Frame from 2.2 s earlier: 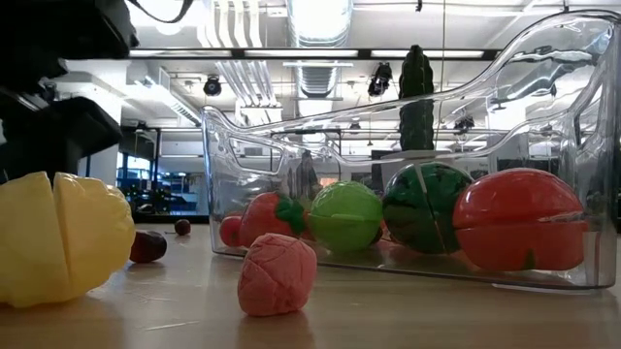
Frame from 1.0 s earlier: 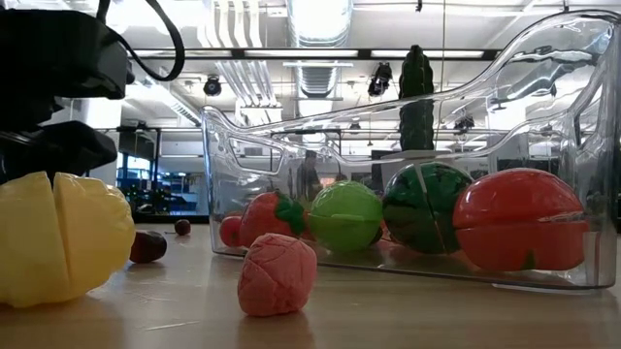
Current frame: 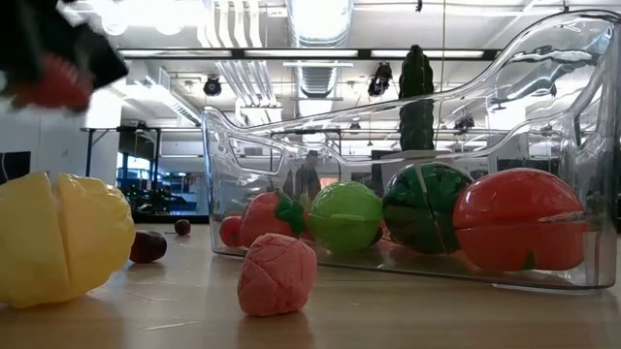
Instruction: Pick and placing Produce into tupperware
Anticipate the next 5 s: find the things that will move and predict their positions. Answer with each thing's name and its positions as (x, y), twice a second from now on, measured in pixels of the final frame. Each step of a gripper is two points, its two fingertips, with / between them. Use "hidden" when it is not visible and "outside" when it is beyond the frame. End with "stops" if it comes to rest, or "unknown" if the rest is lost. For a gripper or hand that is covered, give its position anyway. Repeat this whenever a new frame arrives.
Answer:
robot's left gripper: (78, 109)/(48, 87) (265, 46)/(255, 26) (327, 119)/(330, 98) (331, 63)/(342, 8) (316, 9)/outside (270, 83)/(285, 60) (253, 102)/(265, 92) (251, 108)/(262, 101) (250, 111)/(263, 104) (249, 112)/(263, 105) (240, 124)/(252, 119)
robot's right gripper: outside outside outside outside outside (429, 63)/(456, 99) (391, 94)/(423, 124) (394, 161)/(437, 180) (385, 189)/(429, 207) (367, 192)/(408, 209) (365, 201)/(410, 210)

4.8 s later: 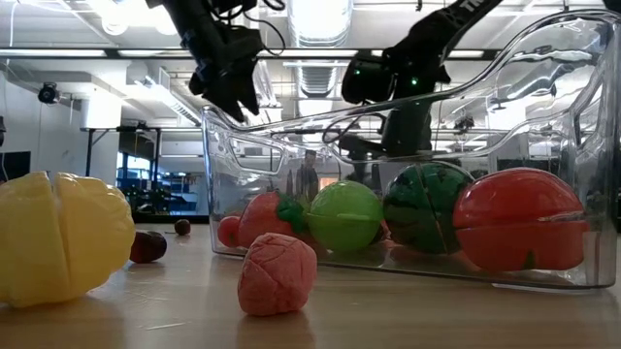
toy peach: hidden hidden hidden hidden hidden (391, 151) (407, 70) (444, 81) (429, 133) (413, 185) (404, 216)
robot's left gripper: (244, 120)/(257, 114) (241, 123)/(253, 119) (241, 123)/(252, 119) (241, 123)/(252, 119) (241, 123)/(252, 119) (242, 123)/(252, 119) (243, 119)/(255, 105) (232, 99)/(246, 71) (208, 81)/(214, 38) (103, 84)/outside (112, 114)/outside
robot's right gripper: (361, 196)/(404, 208) (372, 205)/(417, 215) (377, 206)/(414, 214) (380, 207)/(411, 214) (379, 203)/(407, 210) (372, 137)/(399, 148) (396, 35)/(420, 64) (424, 58)/(457, 93) (382, 3)/(425, 57) outside/(417, 35) outside/(420, 15)

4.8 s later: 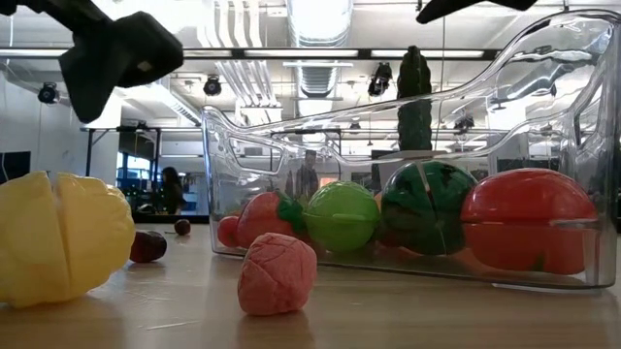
yellow toy pineapple: (56, 239) (56, 239) (56, 239) (56, 239) (31, 238) (27, 234) (25, 233) (26, 233) (130, 86) (259, 33) (305, 107)
robot's left gripper: (81, 116)/outside (109, 152)/outside (140, 161)/outside (149, 139)/outside (112, 197)/outside (118, 219)/outside (104, 232)/outside (93, 235)/outside (151, 96)/(63, 88) (299, 18)/(296, 8) (316, 104)/(328, 95)
robot's right gripper: outside/(419, 21) outside outside outside outside outside outside/(433, 1) outside/(434, 2) outside/(434, 2) outside outside

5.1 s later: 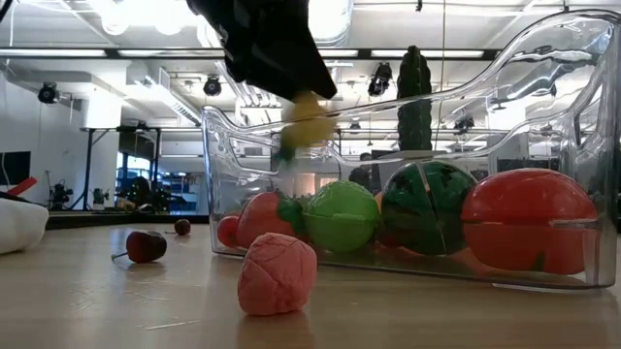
yellow toy pineapple: (306, 126) (314, 180) (315, 191) stops
robot's left gripper: (315, 105)/(331, 95) (251, 92)/(229, 54) (84, 84)/outside (39, 57)/outside (92, 24)/outside (70, 30)/outside (130, 45)/outside (183, 65)/(200, 32) (242, 94)/(255, 78) (244, 106)/(254, 100) (242, 106)/(257, 99)
robot's right gripper: outside outside outside outside outside outside/(583, 6) (436, 38)/(485, 77) (466, 114)/(513, 139) (461, 142)/(508, 159) (430, 180)/(475, 195) (439, 165)/(485, 181)

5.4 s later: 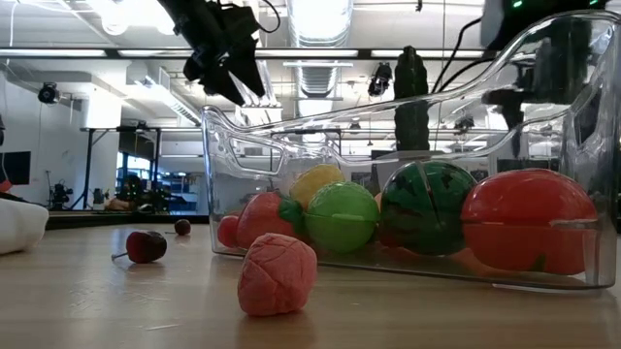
robot's left gripper: (244, 103)/(262, 95) (239, 112)/(254, 108) (220, 133)/(226, 137) stops
robot's right gripper: (515, 158)/(575, 161) (484, 183)/(548, 204) (420, 209)/(475, 228) (377, 193)/(425, 205) (379, 213)/(418, 220) (393, 216)/(422, 220) (402, 222)/(422, 225) (392, 220)/(413, 223) (386, 217)/(406, 221) (389, 222)/(410, 225) (388, 226)/(409, 230)

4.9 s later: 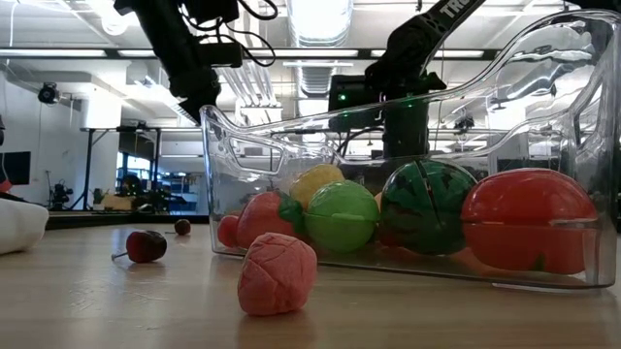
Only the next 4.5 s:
small yellow toy banana: hidden hidden hidden hidden hidden hidden (353, 56) (408, 50) hidden hidden
robot's left gripper: (221, 133)/(224, 139) (221, 133)/(224, 139) (222, 133)/(224, 138) (222, 133)/(224, 138) (222, 133)/(225, 138) (222, 133)/(225, 138) (222, 133)/(225, 138) (222, 133)/(224, 138) (221, 134)/(223, 139) (226, 158)/(222, 154)
robot's right gripper: (388, 226)/(409, 230) (392, 227)/(404, 229) (385, 222)/(394, 223) (391, 226)/(400, 227) (391, 224)/(396, 225) (375, 182)/(379, 183) (343, 62)/(348, 64) (393, 59)/(398, 63) (392, 72)/(422, 85) (377, 30)/(409, 46)

